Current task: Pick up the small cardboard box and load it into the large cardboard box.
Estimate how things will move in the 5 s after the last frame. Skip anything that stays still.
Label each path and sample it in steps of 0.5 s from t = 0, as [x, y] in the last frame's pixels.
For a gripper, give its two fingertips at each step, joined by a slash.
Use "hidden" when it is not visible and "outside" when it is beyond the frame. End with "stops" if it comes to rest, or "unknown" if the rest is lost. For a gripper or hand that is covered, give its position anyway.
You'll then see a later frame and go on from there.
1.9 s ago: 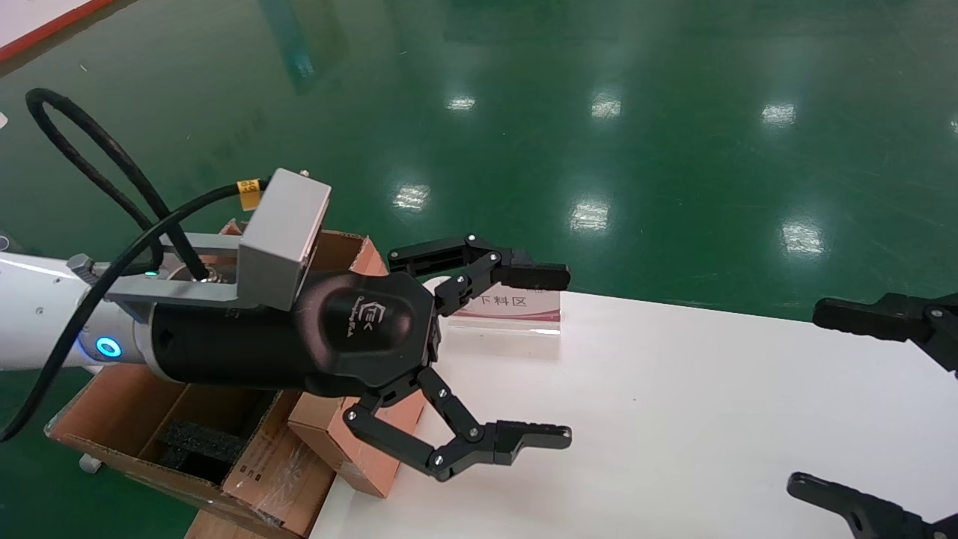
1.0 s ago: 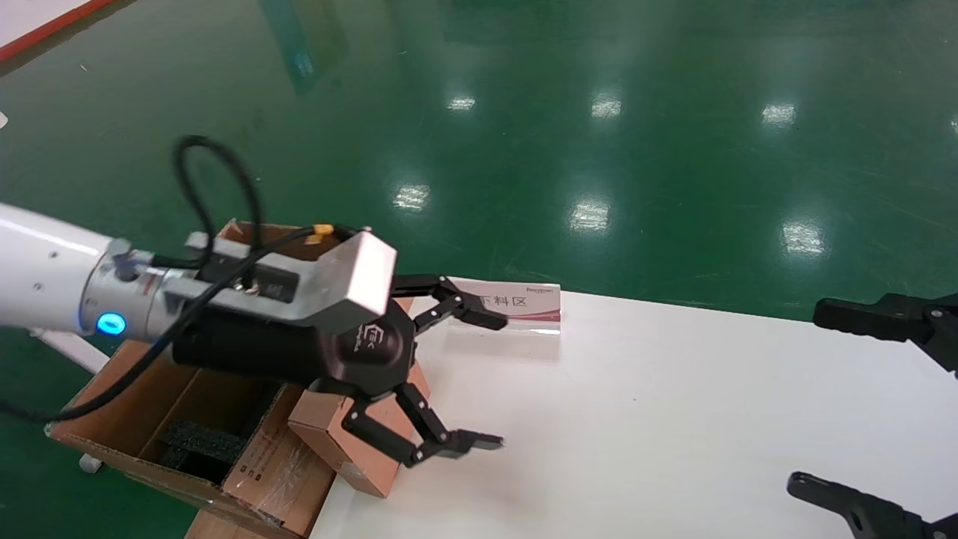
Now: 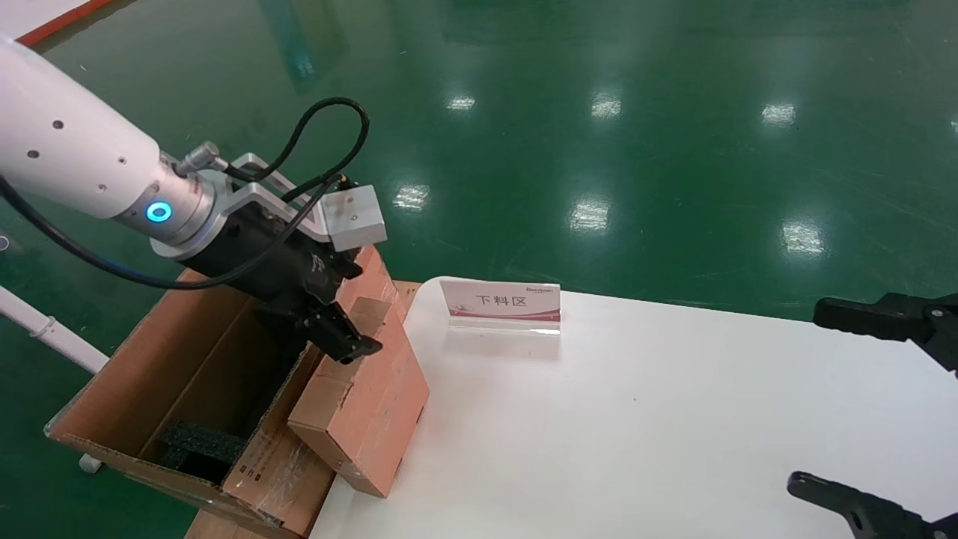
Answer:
small cardboard box: [361, 394] [361, 394] [361, 394] [361, 394] [361, 394] [361, 394] [362, 396] [363, 398] [385, 343] [352, 174] [234, 137]
robot's left gripper: [389, 338]/[380, 276] [372, 358]/[357, 299] [369, 381]/[351, 324] [369, 394]/[349, 338] [368, 395]/[348, 340] [368, 395]/[348, 341] [369, 392]/[351, 345] [367, 383]/[357, 356] [382, 328]/[377, 318] [342, 132]/[337, 125] [202, 110]/[197, 103]
robot's right gripper: outside/[952, 363] outside/[952, 363] outside/[952, 363] outside/[952, 363] outside/[952, 363] outside/[952, 363] outside/[940, 368] [908, 494]/[912, 390] [900, 476]/[904, 401] [916, 509]/[920, 382] outside/[944, 366]

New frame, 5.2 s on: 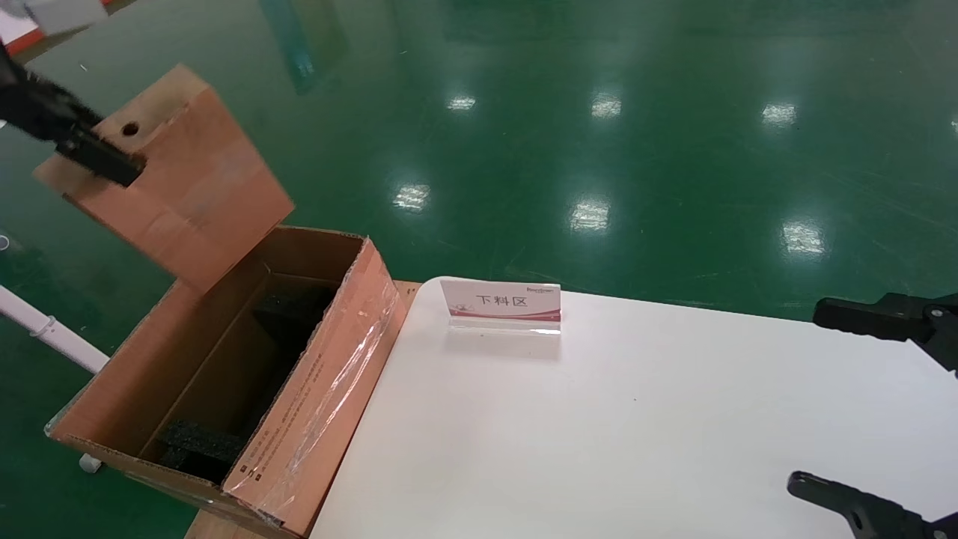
small cardboard box: [168, 177] [159, 251] [167, 307] [174, 332] [176, 347] [173, 347] [181, 347] [187, 347] [191, 349] [200, 339] [206, 325]
robot's left gripper: [165, 152]/[159, 145] [154, 221]/[150, 215] [165, 274]/[160, 269] [178, 298]/[172, 294] [176, 314]/[170, 310] [175, 318]/[169, 315] [185, 315]/[179, 311] [192, 316]/[186, 313] [201, 312]/[196, 308] [215, 295]/[210, 292] [216, 293]/[211, 290]

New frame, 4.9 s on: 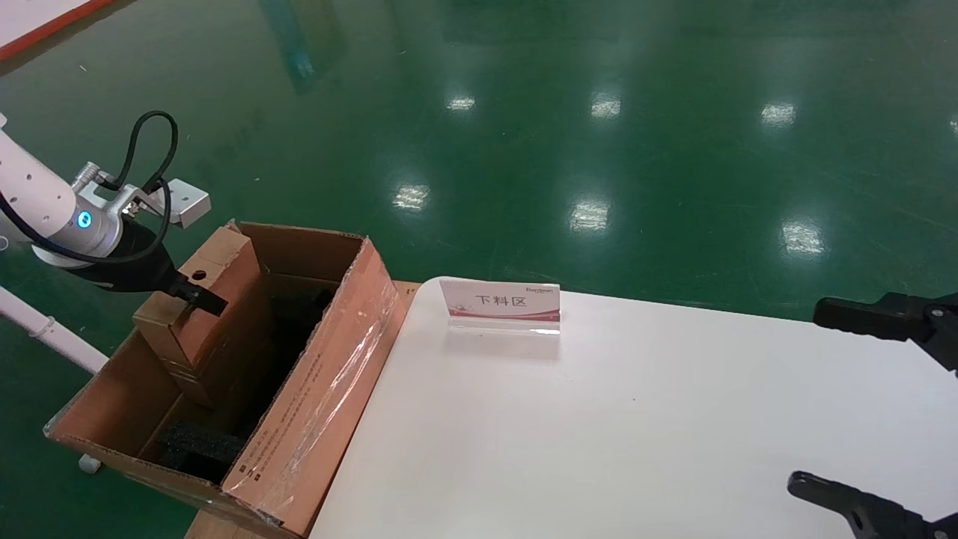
small cardboard box: [207, 319] [205, 343] [202, 349] [210, 356] [240, 387] [254, 401] stops
robot's left gripper: [217, 291]/[212, 287] [213, 310]/[207, 306] [209, 318]/[203, 314] [213, 319]/[198, 310] [235, 311]/[204, 291] [310, 278]/[276, 242] [349, 268]/[319, 222] [409, 290]/[385, 234] [483, 330]/[468, 258] [544, 373]/[534, 277] [559, 404]/[554, 274]

